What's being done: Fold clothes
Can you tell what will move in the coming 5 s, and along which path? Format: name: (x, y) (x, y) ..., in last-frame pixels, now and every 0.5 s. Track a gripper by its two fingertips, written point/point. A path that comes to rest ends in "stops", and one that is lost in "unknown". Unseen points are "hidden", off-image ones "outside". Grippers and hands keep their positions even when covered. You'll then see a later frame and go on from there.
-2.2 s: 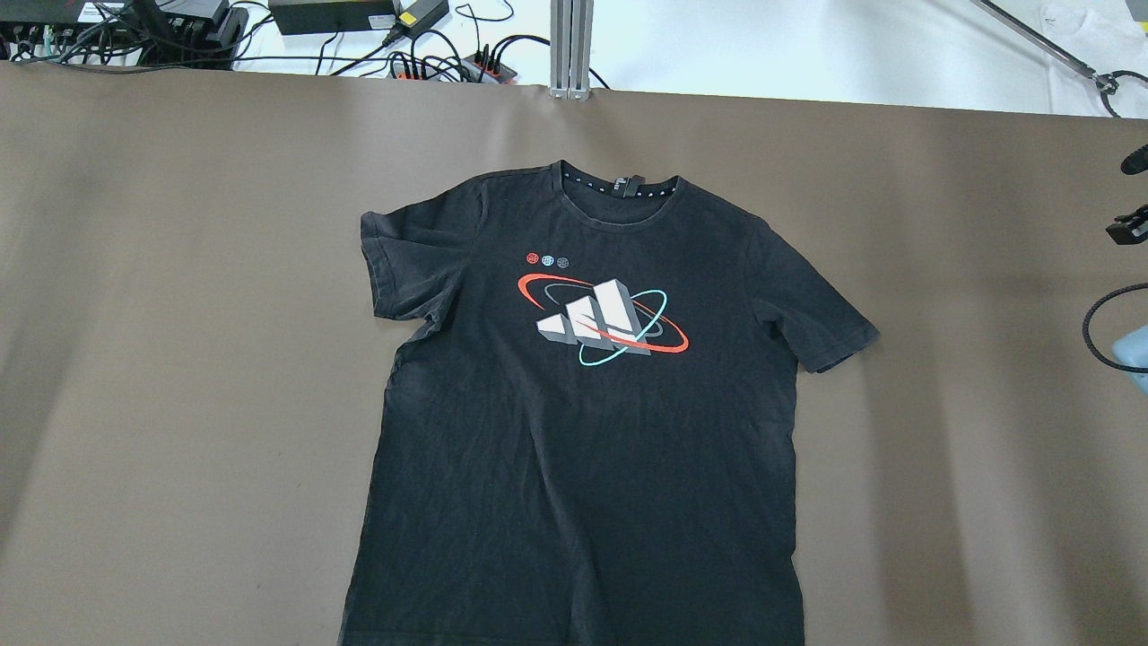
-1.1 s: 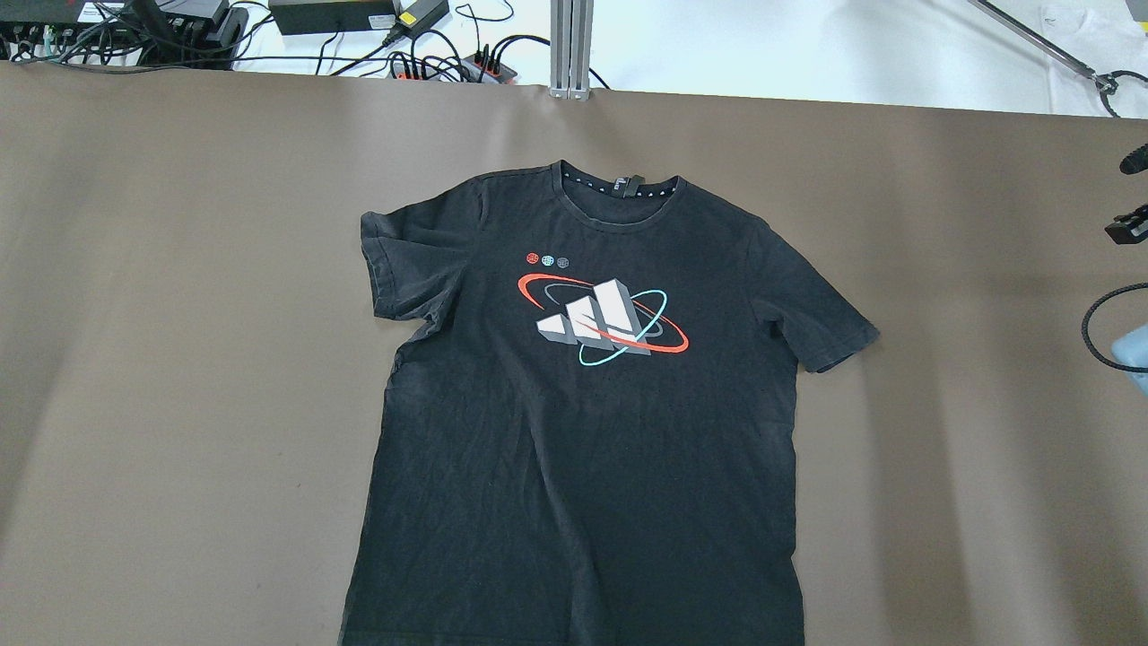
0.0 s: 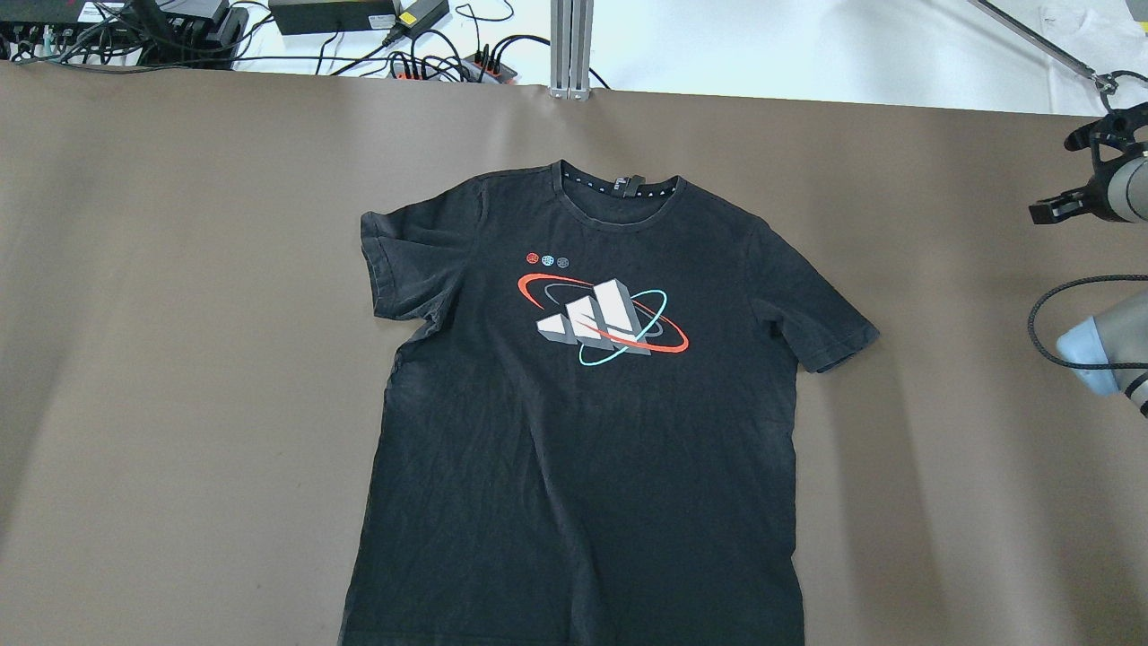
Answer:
robot's right gripper: (1048, 196)/(1117, 171) (911, 216)/(971, 216) (835, 242)/(886, 259) (849, 277)/(897, 298) (854, 307)/(898, 325) (853, 314)/(887, 327) (869, 322)/(870, 323) (851, 316)/(851, 316) (777, 273)/(777, 273) (741, 240)/(742, 240) (719, 230)/(720, 230)

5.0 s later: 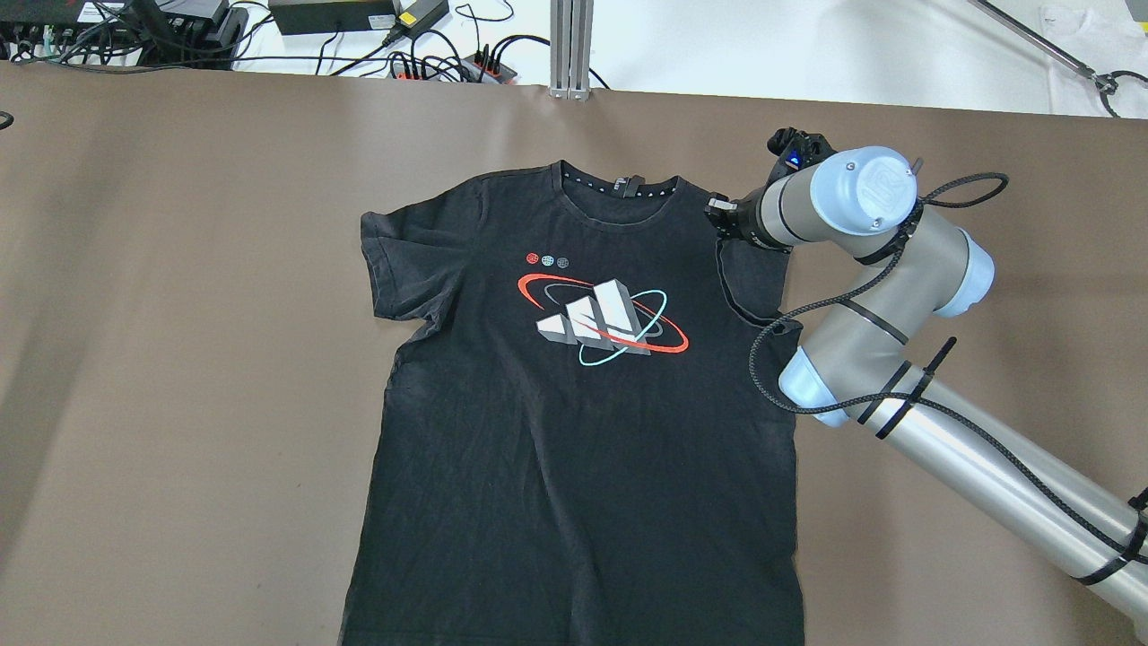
robot's left gripper: outside outside outside outside outside outside outside (8, 143)/(76, 167) (193, 171)/(250, 178) (297, 190)/(349, 192) (351, 212)/(398, 211)
robot's right gripper: (719, 230)/(719, 230) (708, 244)/(709, 244) (692, 243)/(711, 251) (702, 252)/(754, 273) (707, 295)/(759, 314) (708, 324)/(760, 342) (724, 342)/(776, 360) (738, 349)/(792, 367) (746, 342)/(800, 360) (750, 332)/(805, 350) (750, 325)/(805, 343)

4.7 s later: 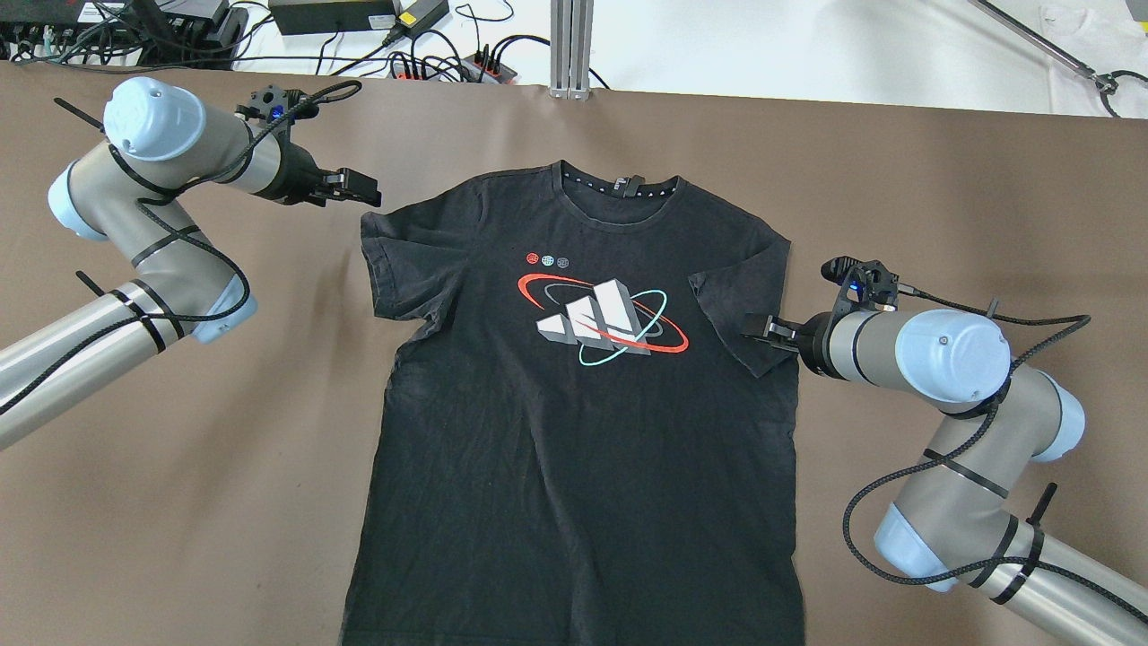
robot's left gripper: (325, 200)/(376, 200) (361, 212)/(404, 210) (352, 210)/(388, 208) (347, 209)/(377, 206) (353, 218)/(375, 217) (359, 224)/(376, 223) (366, 225)/(369, 225) (358, 227)/(373, 226) (356, 227)/(378, 226) (374, 223)/(374, 223) (374, 216)/(375, 216)

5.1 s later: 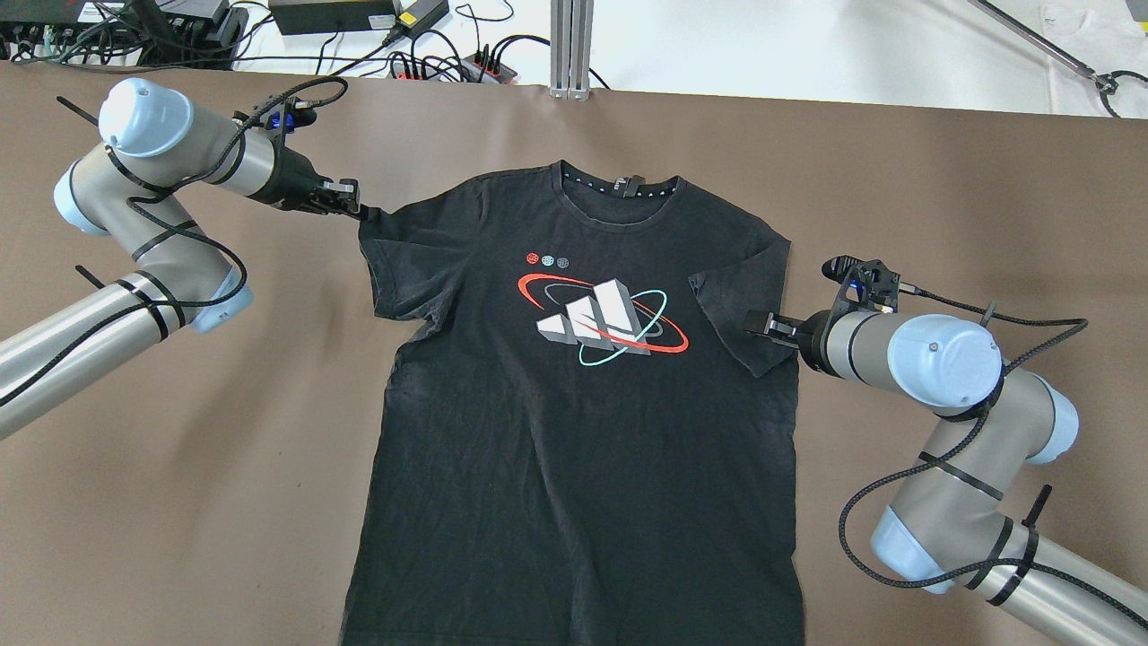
robot's left gripper: (367, 215)/(367, 215) (348, 206)/(348, 206) (392, 214)/(393, 214) (498, 244)/(499, 244) (540, 256)/(540, 256) (542, 242)/(542, 242) (514, 241)/(548, 232) (464, 298)/(515, 287) (453, 328)/(504, 319) (427, 351)/(481, 343) (407, 365)/(463, 358)
robot's right gripper: (754, 322)/(809, 340) (754, 323)/(809, 340) (753, 322)/(808, 340) (754, 322)/(810, 339) (758, 323)/(813, 341) (762, 323)/(817, 341) (758, 321)/(813, 338) (754, 322)/(808, 339) (752, 323)/(807, 341) (765, 345)/(824, 365) (784, 456)/(848, 483)

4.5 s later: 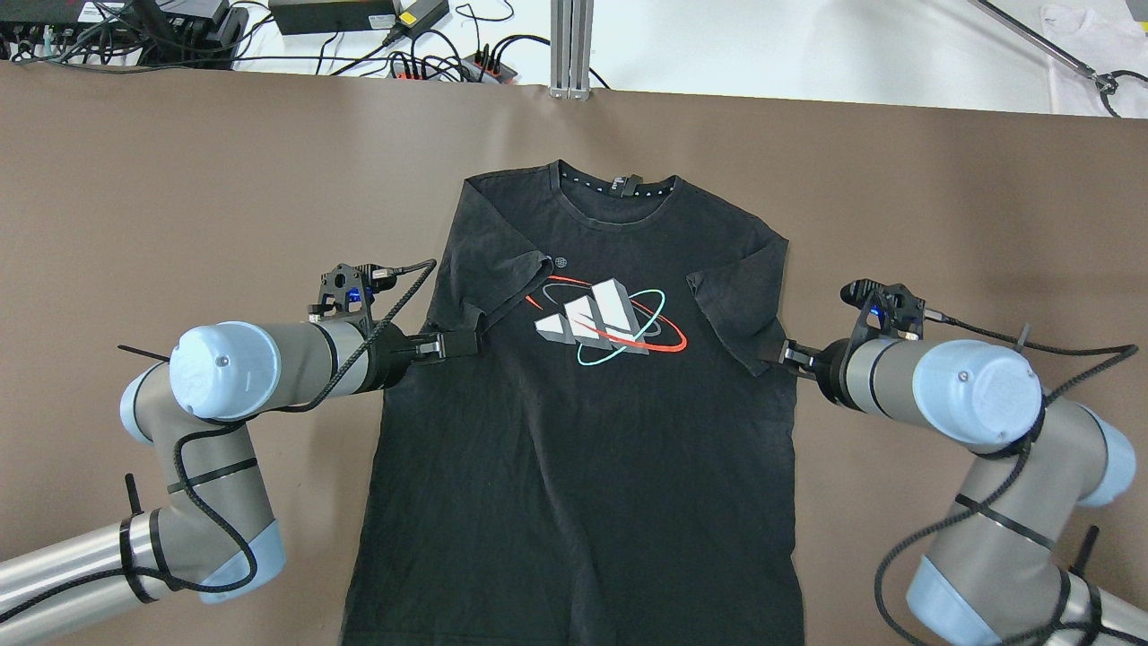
robot's left gripper: (426, 351)/(480, 343) (406, 366)/(462, 359) (403, 371)/(461, 364) (407, 380)/(466, 374) (408, 384)/(468, 378) (412, 388)/(471, 383) (416, 392)/(476, 388) (417, 392)/(477, 388) (413, 394)/(473, 389) (395, 462)/(456, 450) (374, 569)/(435, 554)
robot's right gripper: (768, 353)/(828, 372) (784, 465)/(848, 492) (783, 565)/(845, 595) (793, 643)/outside outside outside outside outside outside outside outside

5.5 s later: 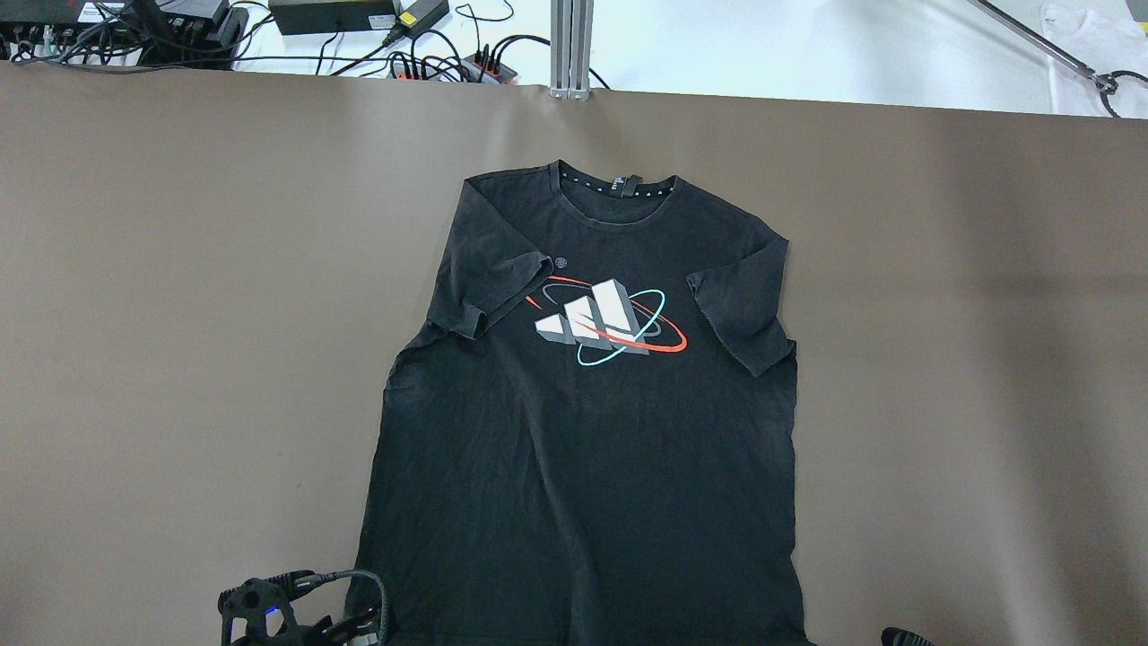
black T-shirt: (590, 416) (590, 416) (590, 416) (588, 419) (587, 423) (589, 429) (592, 428) (595, 398) (605, 341) (609, 321) (610, 312)
robot's left gripper: (335, 622)/(388, 607) outside/(374, 643) outside outside outside outside (358, 639)/(360, 639) (403, 474)/(405, 474) (374, 319)/(376, 319) (379, 247)/(381, 247) (405, 214)/(406, 213)
robot's right gripper: outside outside outside outside outside outside outside (800, 490)/(801, 490) (856, 347)/(857, 347) (870, 272)/(871, 272) (836, 225)/(837, 225)

